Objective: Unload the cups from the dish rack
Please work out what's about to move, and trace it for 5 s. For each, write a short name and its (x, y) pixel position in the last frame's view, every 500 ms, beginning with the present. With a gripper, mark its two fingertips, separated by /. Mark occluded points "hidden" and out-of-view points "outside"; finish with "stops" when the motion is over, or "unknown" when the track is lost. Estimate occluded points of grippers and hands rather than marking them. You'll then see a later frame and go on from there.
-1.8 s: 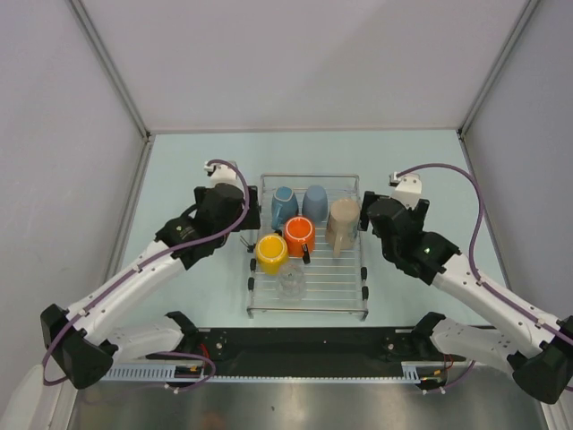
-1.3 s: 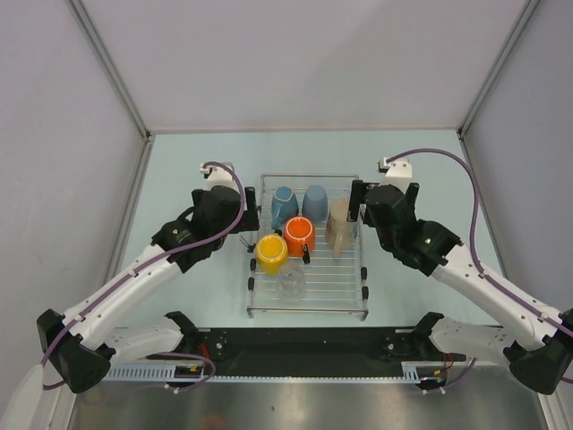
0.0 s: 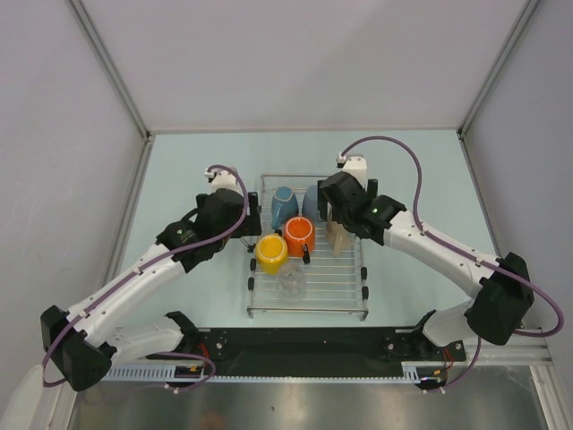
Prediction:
beige patterned mug: (343, 225) (343, 225) (343, 225) (343, 230) (354, 218) (391, 208) (419, 211) (418, 212) (390, 207) (361, 201) (332, 205)
robot's left gripper: (224, 219)/(257, 218) (225, 221)/(258, 220) (226, 222)/(259, 221) (226, 223)/(259, 222) (226, 223)/(259, 222) (227, 223)/(260, 222) (226, 225)/(258, 223) (226, 226)/(258, 224) (234, 226)/(266, 224) (273, 207)/(295, 210) (292, 202)/(306, 208)
robot's right gripper: (326, 208)/(359, 207) (328, 219)/(360, 218) (330, 220)/(358, 220) (332, 225)/(360, 225) (341, 209)/(372, 209) (394, 188)/(422, 200) (428, 192)/(452, 209) (430, 205)/(452, 222) (411, 183)/(432, 203) (367, 186)/(376, 199) (325, 202)/(330, 207)

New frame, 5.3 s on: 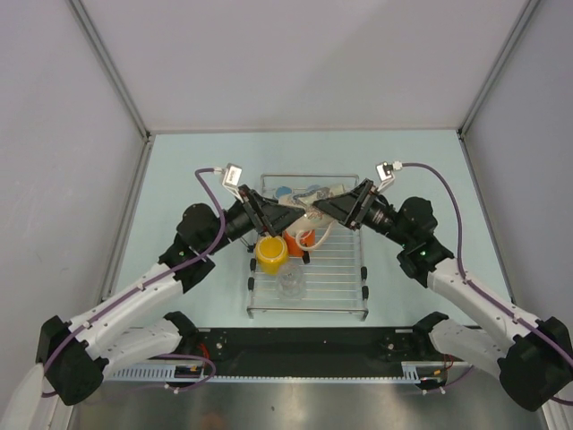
beige patterned mug: (313, 210) (304, 207) (275, 200) (242, 192) (200, 206) (190, 217) (193, 221) stops
robot's left gripper: (295, 205)/(304, 210) (300, 208)/(300, 209) (298, 209)/(300, 210) (245, 192)/(248, 192) (207, 199)/(211, 198) (199, 209)/(202, 208) (201, 215)/(204, 214) (196, 215)/(203, 211) (184, 199)/(207, 188) (213, 202)/(245, 194) (210, 213)/(242, 205)
robot's right gripper: (314, 203)/(320, 207) (306, 200)/(309, 202) (317, 201)/(323, 205) (360, 181)/(370, 188) (371, 188)/(396, 203) (378, 200)/(406, 216) (374, 203)/(402, 217) (371, 204)/(400, 218) (363, 208)/(394, 219) (340, 197)/(372, 200) (315, 185)/(346, 187)

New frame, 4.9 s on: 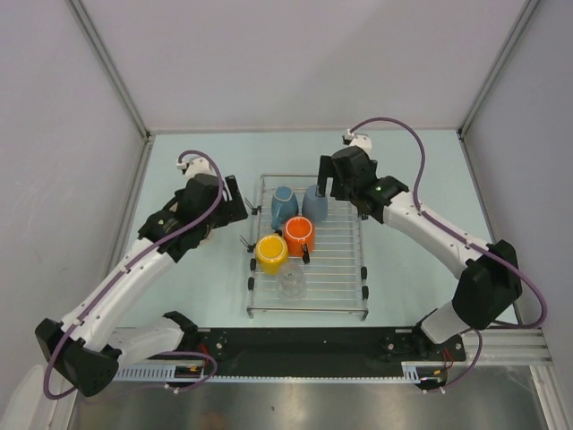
plain blue cup: (315, 203) (315, 203) (315, 203) (318, 205) (327, 190) (322, 202) (311, 203) (300, 206) (295, 209) (293, 209) hidden
robot's left gripper: (210, 213)/(242, 205) (212, 220)/(244, 212) (214, 221)/(246, 213) (218, 222)/(249, 214) (219, 216)/(250, 209) (251, 216)/(274, 213) (268, 210)/(282, 214) (281, 210)/(290, 217) (289, 214)/(294, 218) (294, 216)/(294, 216) (286, 199)/(286, 199)
robot's right gripper: (321, 186)/(352, 188) (302, 193)/(333, 192) (299, 196)/(328, 195) (308, 198)/(331, 197) (319, 176)/(344, 178) (317, 194)/(333, 198) (314, 189)/(319, 192) (302, 194)/(306, 197) (297, 198)/(299, 200) (295, 198)/(295, 200) (307, 192)/(312, 196)

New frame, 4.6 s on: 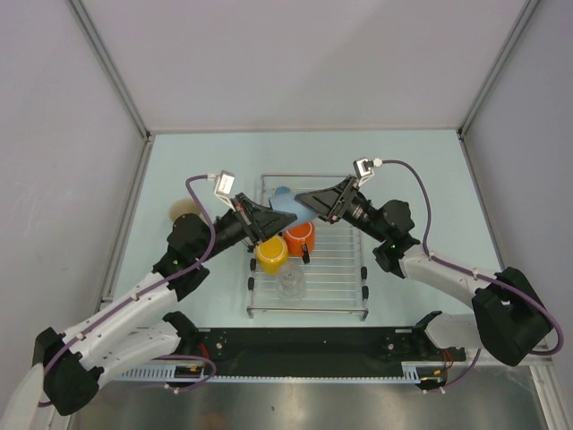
plain blue cup: (293, 210) hidden hidden (212, 156) (208, 162) (206, 180) (208, 182) (208, 182) (208, 182) hidden hidden
robot's left gripper: (295, 213)/(295, 214) (280, 190)/(280, 190) (244, 116)/(244, 116) (221, 153)/(222, 153) (218, 159)/(218, 159) (218, 175)/(218, 175) (219, 179)/(219, 179) (213, 173)/(222, 169) (225, 147)/(249, 139) (231, 186)/(260, 183) (209, 205)/(240, 200)
robot's right gripper: (296, 196)/(296, 199) (321, 183)/(326, 190) (337, 178)/(358, 190) (340, 198)/(365, 210) (329, 209)/(357, 219) (322, 209)/(350, 218) (322, 210)/(350, 218) (321, 211)/(350, 218) (322, 204)/(351, 207) (292, 192)/(322, 190) (275, 201)/(304, 195)

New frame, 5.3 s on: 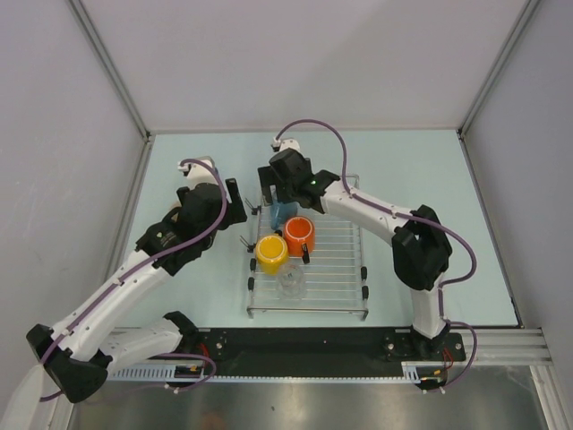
blue flower-patterned mug: (284, 206) (284, 206) (285, 208) (293, 202) (307, 190) (321, 177) (320, 185) (302, 193) (292, 198) stops
robot's left gripper: (210, 207)/(240, 201) (213, 209)/(243, 204) (214, 210)/(244, 205) (216, 210)/(245, 204) (227, 209)/(255, 203) (255, 195)/(276, 192) (278, 195)/(288, 197) (282, 196)/(291, 199) (292, 199)/(297, 201) (298, 197)/(299, 197) (297, 201)/(298, 201)
robot's right gripper: (268, 196)/(297, 189) (270, 206)/(298, 198) (273, 205)/(296, 199) (282, 198)/(306, 192) (299, 181)/(323, 181) (321, 169)/(329, 176) (322, 176)/(319, 187) (304, 186)/(301, 193) (291, 194)/(289, 199) (293, 190)/(290, 195) (309, 179)/(306, 187)

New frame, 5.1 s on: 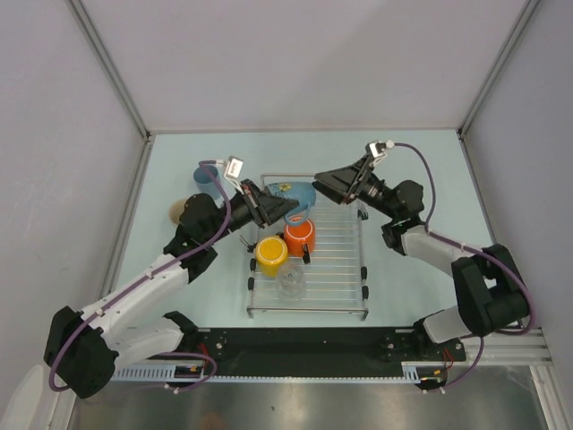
blue flower-patterned mug: (292, 199) (260, 155) (247, 156) (233, 149) (238, 158) (236, 167) (233, 179) (233, 180) (237, 179) stops
robot's left gripper: (296, 199)/(297, 200) (268, 153)/(271, 153) (254, 156)/(257, 156) (241, 153)/(243, 153) (247, 159)/(249, 159) (244, 166)/(246, 165) (242, 178)/(244, 178) (240, 179)/(242, 178) (247, 178)/(249, 177) stops
robot's right gripper: (316, 174)/(313, 182) (319, 170)/(339, 177) (326, 189)/(351, 197) (322, 195)/(347, 202) (321, 198)/(346, 206) (318, 199)/(343, 207) (317, 200)/(342, 208) (316, 200)/(341, 208) (316, 202)/(341, 210) stops

